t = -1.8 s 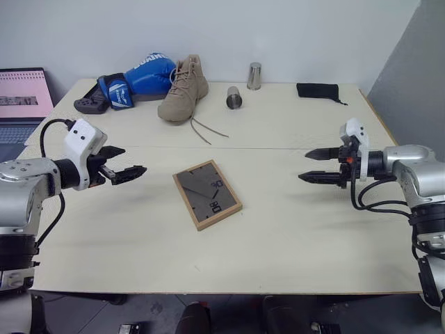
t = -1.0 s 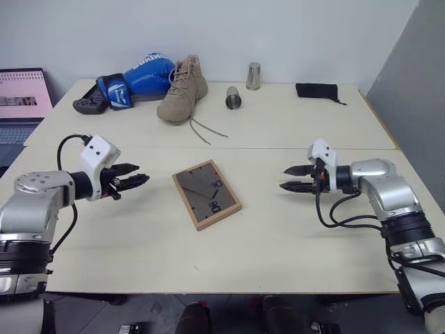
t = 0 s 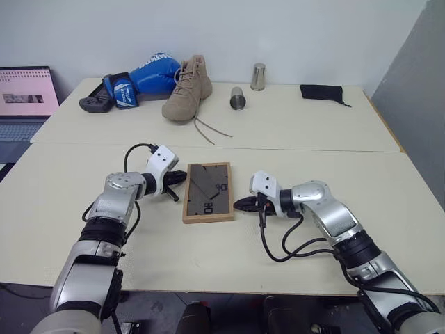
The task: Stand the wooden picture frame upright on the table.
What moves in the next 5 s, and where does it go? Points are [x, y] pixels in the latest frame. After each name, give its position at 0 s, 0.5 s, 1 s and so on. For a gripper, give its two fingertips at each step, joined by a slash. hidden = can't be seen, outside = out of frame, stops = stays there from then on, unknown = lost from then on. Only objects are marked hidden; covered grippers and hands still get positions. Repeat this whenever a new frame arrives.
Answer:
wooden picture frame: [209, 192] [205, 193] [221, 193] [226, 193] [218, 195] [220, 198] [224, 199] [225, 200] [225, 200] [218, 198] [217, 184]
left gripper: [188, 176]/[187, 174] [183, 182]/[182, 180] [198, 192]/[197, 190] [208, 199]/[207, 197] [191, 200]/[190, 198] [191, 203]/[190, 201] [190, 201]/[188, 198] [180, 197]/[178, 195] [193, 205]/[188, 208] [210, 203]/[202, 207] [210, 194]/[204, 197]
right gripper: [233, 206]/[234, 204] [243, 200]/[244, 198] [248, 196]/[248, 194] [249, 199]/[250, 197] [252, 202]/[252, 200] [251, 198]/[251, 196] [259, 195]/[260, 193] [271, 194]/[272, 193] [268, 198]/[269, 197] [243, 204]/[243, 202] [251, 196]/[252, 193]

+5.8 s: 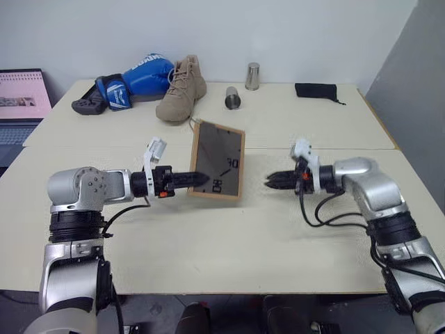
wooden picture frame: [217, 160] [228, 148] [225, 149] [227, 158] [230, 178] [235, 179] [240, 180] [244, 169] [239, 134] [234, 150] [232, 156]
left gripper: [210, 178]/[207, 182] [221, 169]/[217, 173] [219, 171]/[215, 175] [219, 177]/[214, 181] [220, 191]/[215, 195] [225, 194]/[219, 198] [222, 187]/[216, 194] [193, 155]/[185, 164] [194, 178]/[171, 164] [195, 185]/[172, 169] [195, 186]/[172, 168]
right gripper: [264, 184]/[266, 177] [225, 152]/[233, 132] [227, 160]/[237, 137] [252, 172]/[256, 150] [263, 181]/[264, 152] [254, 176]/[253, 154] [250, 174]/[247, 159] [252, 168]/[253, 156] [234, 158]/[245, 149] [229, 174]/[239, 165] [227, 184]/[237, 171]

